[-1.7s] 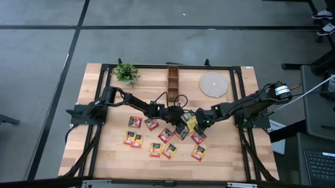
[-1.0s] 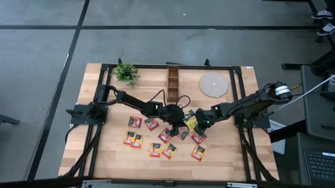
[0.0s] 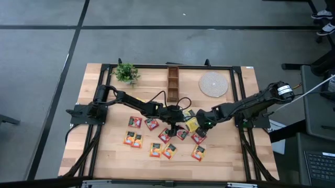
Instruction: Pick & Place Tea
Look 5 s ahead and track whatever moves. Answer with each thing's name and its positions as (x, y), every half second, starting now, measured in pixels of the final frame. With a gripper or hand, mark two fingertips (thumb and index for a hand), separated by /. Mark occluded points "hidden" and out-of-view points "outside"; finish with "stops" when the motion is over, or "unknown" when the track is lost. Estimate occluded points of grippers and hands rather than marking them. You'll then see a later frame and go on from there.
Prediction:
yellow-green tea bag: (193, 124) (192, 125) (191, 125) (189, 125) (189, 125) (189, 125) (188, 124) (188, 124) (187, 122) (183, 115) (178, 100)
robot's left gripper: (185, 122)/(184, 128) (184, 122)/(183, 128) (184, 122)/(183, 128) (181, 121)/(182, 127) (182, 120)/(183, 125) (182, 122)/(184, 127) (183, 123)/(185, 127) (184, 126)/(184, 126) (185, 125)/(185, 125) (178, 119)/(178, 119) (172, 99)/(172, 99)
robot's right gripper: (201, 129)/(201, 129) (200, 127)/(200, 127) (198, 128)/(198, 128) (197, 128)/(197, 128) (197, 127)/(197, 127) (196, 127)/(196, 127) (196, 127)/(196, 127) (196, 127)/(196, 127) (196, 126)/(196, 126) (195, 125)/(195, 124) (188, 120)/(188, 120)

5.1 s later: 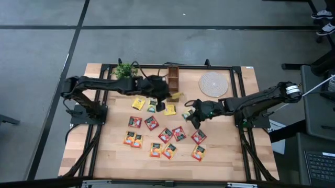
yellow-green tea bag: (177, 96) (174, 88) (172, 82) (173, 77) (171, 73) (171, 72) (171, 72) (170, 72) (170, 72) hidden (165, 55)
human hand: outside outside outside outside outside (152, 187)/(153, 181) (152, 187)/(153, 180) (152, 186)/(153, 179) (151, 186)/(153, 179) (149, 187)/(150, 182) (145, 185)/(145, 175)
robot's left gripper: (172, 95)/(172, 95) (168, 89)/(168, 89) (165, 82)/(165, 82) (168, 77)/(168, 77) (165, 69)/(165, 69) (165, 70)/(165, 70) (166, 70)/(166, 70) (166, 70)/(166, 70) (165, 70)/(165, 70) (167, 60)/(167, 60) (161, 49)/(161, 49)
robot's right gripper: (186, 118)/(186, 118) (181, 105)/(182, 104) (180, 94)/(182, 94) (181, 84)/(183, 86) (181, 87)/(183, 88) (180, 93)/(182, 94) stops

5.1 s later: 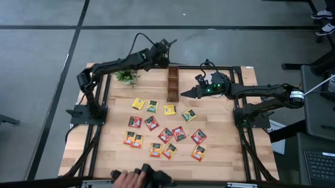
human hand: (144, 184)/(144, 172) (148, 174)/(150, 162) (155, 181)/(158, 170) (158, 184)/(159, 174) (160, 186)/(161, 179) (160, 186)/(161, 179) (159, 186)/(161, 178) stops
robot's left gripper: (160, 47)/(160, 47) (162, 47)/(162, 47) (166, 57)/(166, 57) (169, 65)/(169, 65) (169, 66)/(169, 66) (169, 67)/(169, 67) (168, 68)/(168, 68) (168, 70)/(168, 70) (168, 71)/(167, 71) (168, 68)/(166, 70) (165, 66)/(163, 68)
robot's right gripper: (181, 94)/(181, 95) (181, 94)/(181, 95) (181, 96)/(181, 96) (187, 100)/(186, 100) (197, 97)/(197, 97) (202, 93)/(202, 93) stops

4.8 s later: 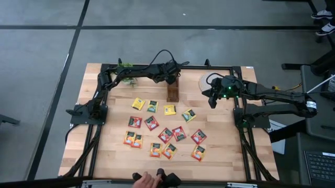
robot's left gripper: (167, 67)/(165, 69) (164, 62)/(163, 65) (164, 72)/(165, 76) (166, 88)/(167, 91) (167, 92)/(168, 95) (159, 102)/(159, 105) (155, 96)/(155, 99) (165, 102)/(165, 105) (167, 103)/(167, 106) (166, 99)/(166, 102) (169, 102)/(169, 104)
robot's right gripper: (202, 94)/(202, 93) (202, 94)/(202, 94) (201, 100)/(201, 99) (201, 105)/(201, 104) (198, 113)/(198, 112) (198, 113)/(198, 112) (197, 111)/(197, 110) (196, 110)/(196, 110) (195, 110)/(195, 110) (193, 113)/(193, 113) (195, 116)/(195, 116)

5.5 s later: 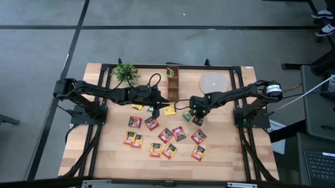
robot's left gripper: (170, 102)/(170, 105) (171, 105)/(172, 107) (174, 109)/(177, 111) (173, 114)/(177, 115) (176, 114)/(181, 115) (176, 117)/(180, 119) (177, 114)/(180, 120) (179, 115)/(179, 122) (180, 112)/(180, 119) (185, 112)/(184, 119) (185, 114)/(185, 118)

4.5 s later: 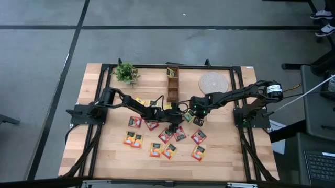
yellow-green tea bag: (189, 115) (189, 115) (189, 115) (187, 113) (183, 107) (181, 94) (181, 88) (183, 91) (183, 91) (183, 92) (183, 95)
robot's left gripper: (185, 112)/(184, 119) (186, 114)/(185, 118) (185, 116)/(185, 116) (181, 118)/(181, 118) (182, 109)/(182, 109) (179, 94)/(179, 94) (178, 93)/(178, 93) (179, 94)/(179, 94) (179, 93)/(179, 93) (175, 86)/(177, 92) (173, 85)/(176, 93)
robot's right gripper: (196, 116)/(196, 116) (195, 116)/(195, 116) (195, 116)/(195, 116) (195, 115)/(195, 115) (193, 111)/(193, 110) (188, 97)/(189, 96) (187, 89)/(188, 88) (187, 89)/(188, 88) (187, 88)/(187, 88) (187, 90)/(187, 90) (187, 94)/(187, 94)

